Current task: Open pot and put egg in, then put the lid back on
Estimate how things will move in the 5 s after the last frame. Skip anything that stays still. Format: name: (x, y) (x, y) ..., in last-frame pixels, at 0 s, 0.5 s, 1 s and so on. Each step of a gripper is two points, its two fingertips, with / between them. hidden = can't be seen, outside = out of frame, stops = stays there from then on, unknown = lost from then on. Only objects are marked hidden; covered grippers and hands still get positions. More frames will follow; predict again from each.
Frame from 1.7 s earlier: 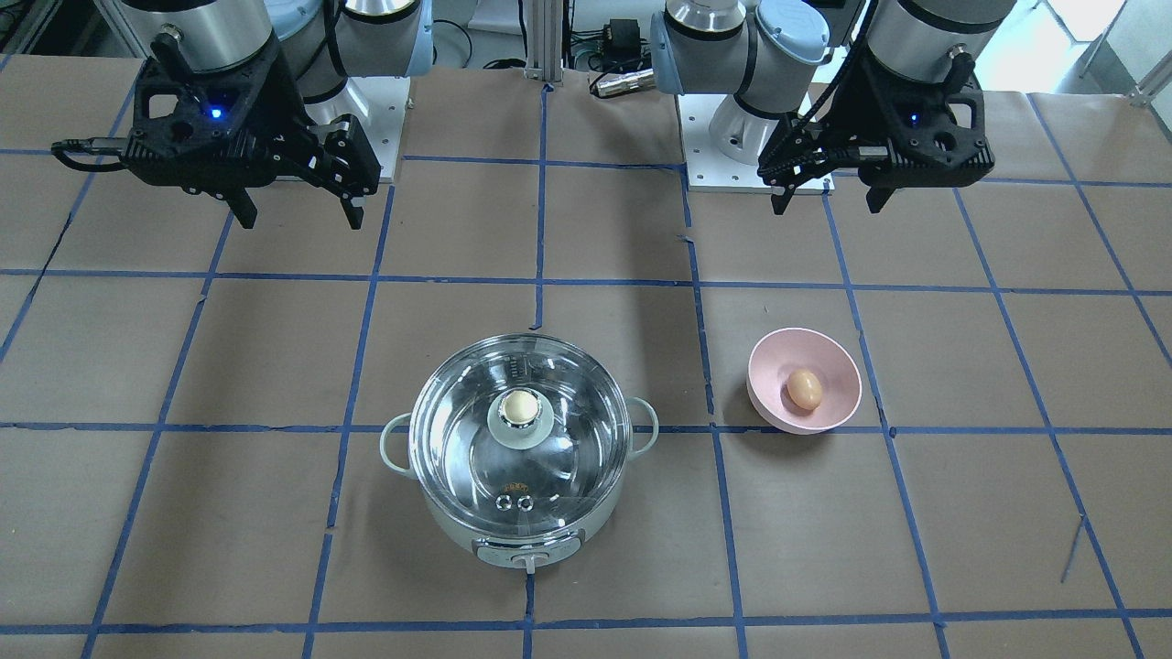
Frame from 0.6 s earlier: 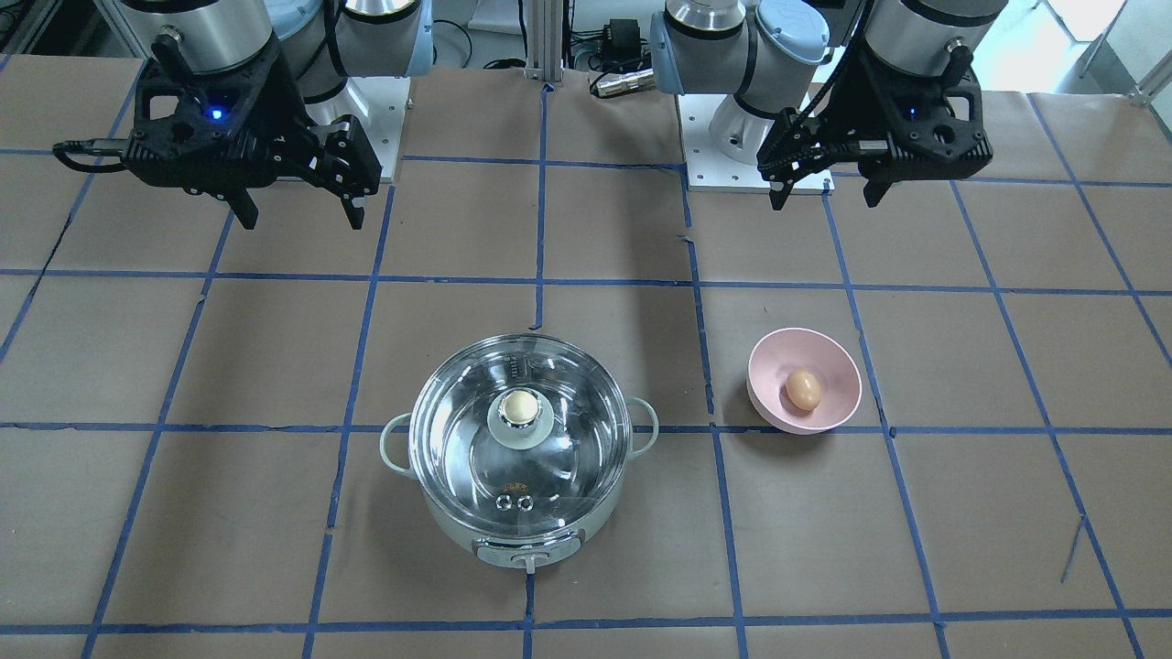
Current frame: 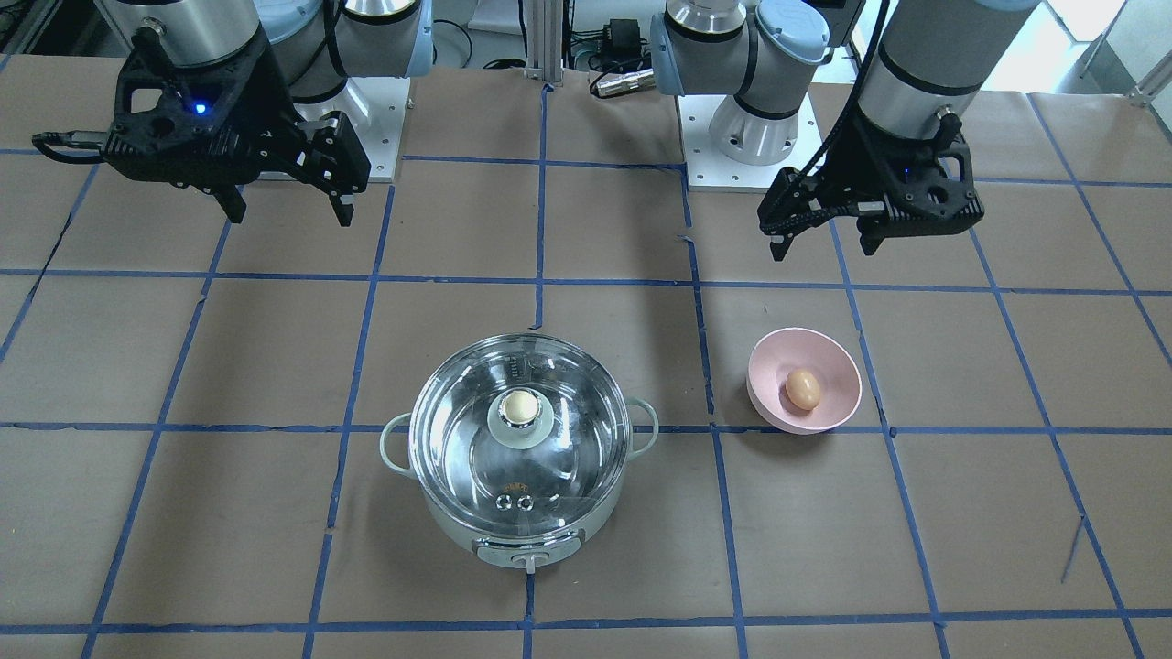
glass pot lid: (520, 432) (520, 432) (520, 432) (520, 432) (520, 432) (520, 432) (520, 432) (437, 358) (356, 295) (289, 249) (289, 248)
robot's left gripper: (860, 249)/(778, 254) (853, 307)/(775, 313) (852, 353)/(779, 361) (850, 373)/(783, 384) (842, 371)/(780, 383) (849, 366)/(788, 380) (845, 370)/(784, 382) (839, 376)/(778, 385) (834, 378)/(773, 384) stops
robot's right gripper: (347, 225)/(247, 221) (399, 280)/(299, 277) (538, 379)/(444, 382) (560, 402)/(475, 403) (562, 419)/(483, 414) (546, 428)/(500, 425) (544, 426)/(499, 424) (500, 352)/(448, 350) (343, 256)/(290, 250) (310, 227)/(256, 226) (310, 225)/(255, 224)

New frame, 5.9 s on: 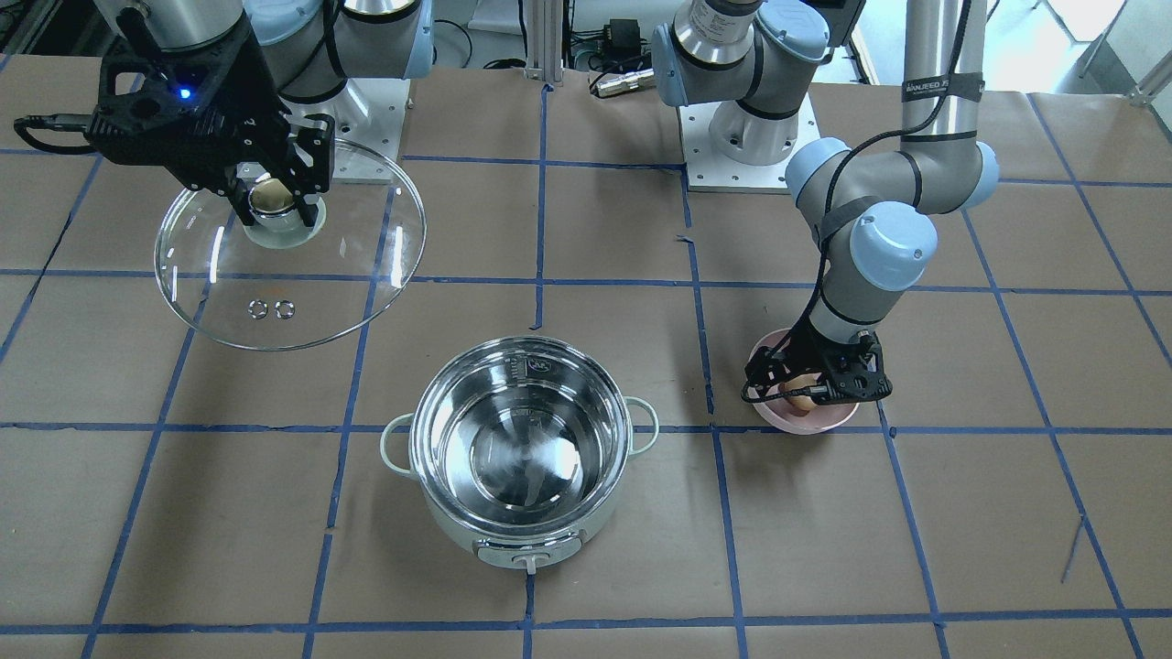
brown egg: (802, 390) (794, 391) (793, 392) (795, 393) (802, 393) (808, 390) (744, 390) (681, 390) (635, 406) (592, 426) (576, 439)
robot's left gripper: (816, 387)/(759, 392) (810, 390)/(762, 394) (803, 393)/(770, 396) (800, 392)/(771, 395) (811, 395)/(781, 398) (825, 391)/(793, 394) (799, 397)/(763, 401) (704, 390)/(666, 393) (621, 407)/(582, 407) (593, 426)/(554, 426) (591, 441)/(554, 441)

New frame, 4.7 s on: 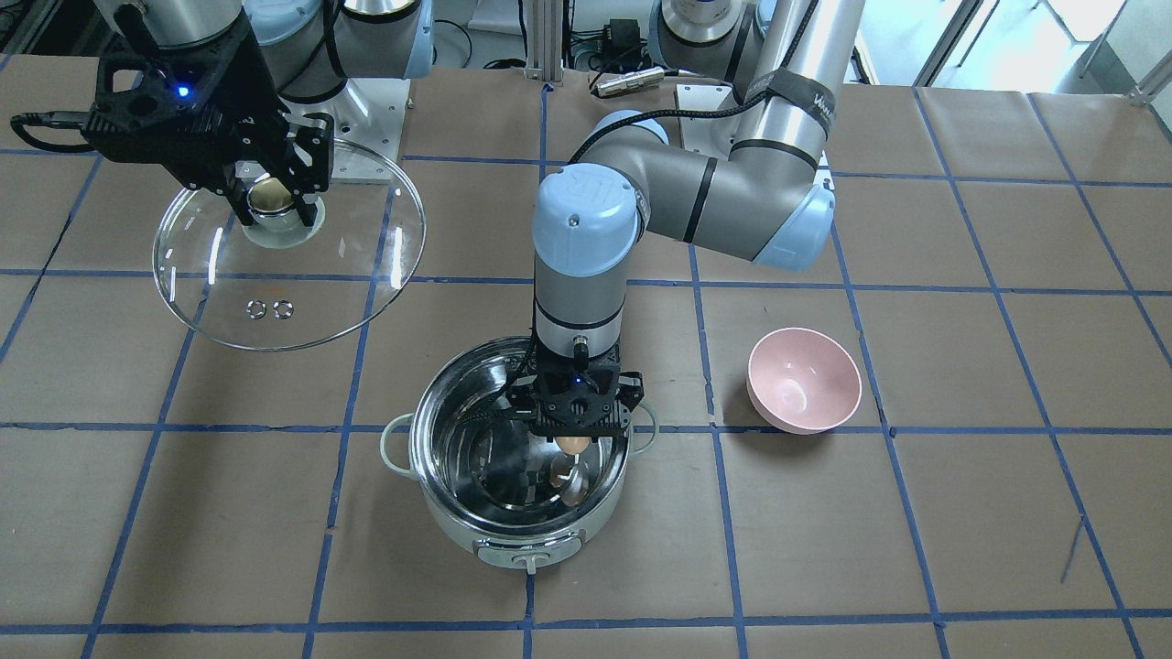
glass pot lid: (289, 247) (289, 247) (289, 247) (328, 279) (383, 324) (493, 390) (521, 416) (524, 423) stops
brown egg: (573, 434) (579, 443) (584, 451) stops
robot's left gripper: (591, 435)/(554, 435) (593, 440)/(554, 441) (644, 431)/(572, 434) (787, 347)/(704, 355) (828, 218)/(740, 225) (866, 213)/(778, 222) (867, 214)/(777, 219) (873, 218)/(781, 220) (867, 222)/(776, 223) (861, 221)/(770, 223) (856, 221)/(766, 221)
robot's right gripper: (310, 225)/(256, 224) (310, 225)/(256, 223) (310, 225)/(256, 223) (315, 232)/(261, 231) (404, 305)/(352, 307) (524, 378)/(475, 377) (554, 403)/(508, 403) (555, 412)/(510, 413) (551, 415)/(507, 415) stops

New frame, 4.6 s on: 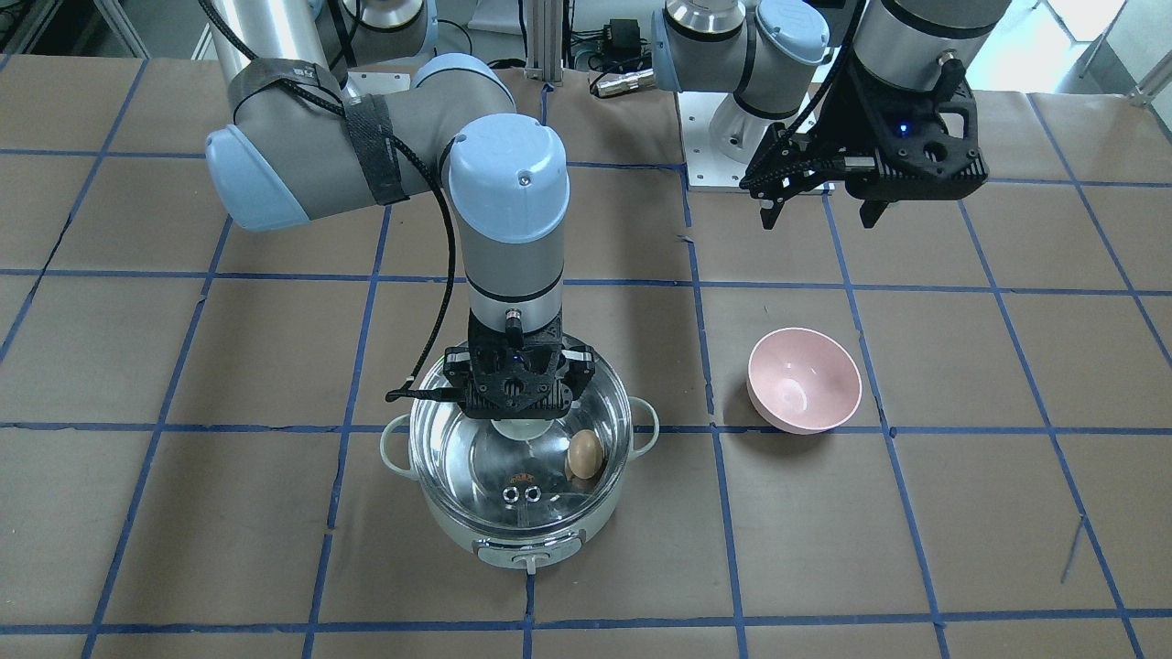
robot's right gripper: (545, 417)/(501, 417) (546, 419)/(502, 419) (546, 420)/(502, 420) (546, 422)/(502, 422) (545, 423)/(501, 424) (546, 427)/(501, 429) (544, 428)/(500, 429) (544, 426)/(499, 428) (545, 425)/(501, 426) (553, 420)/(488, 422) (533, 373)/(443, 372)

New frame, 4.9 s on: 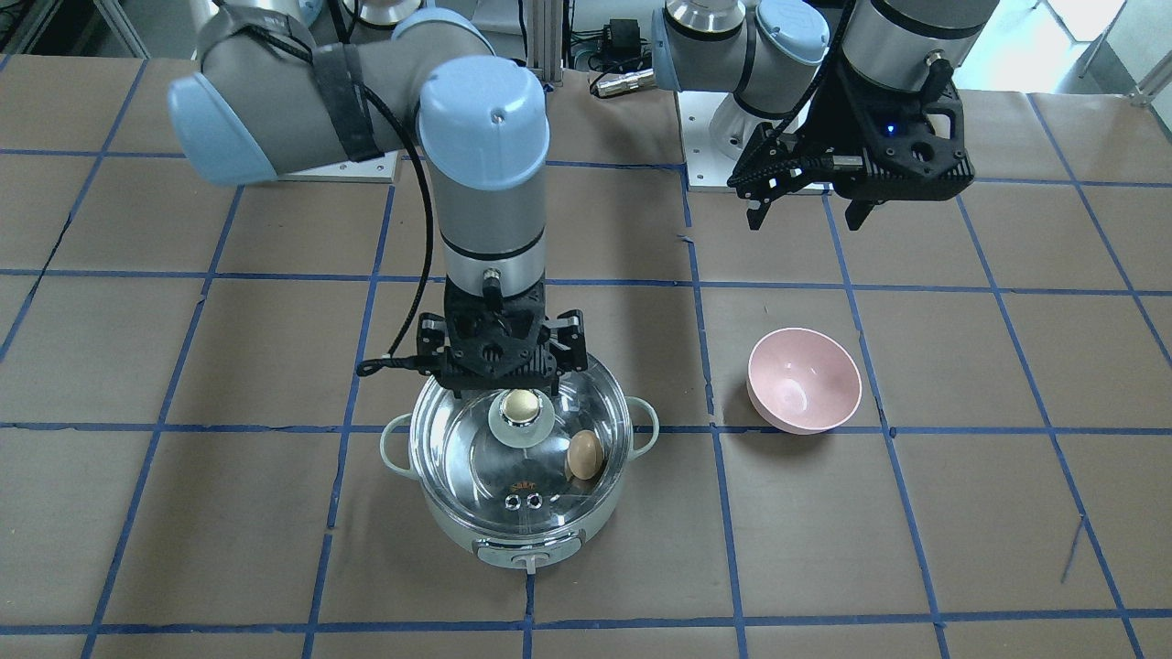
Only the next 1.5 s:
robot's right gripper: (552, 398)/(465, 399) (441, 273)/(345, 268) (386, 223)/(292, 215) (380, 224)/(285, 217)

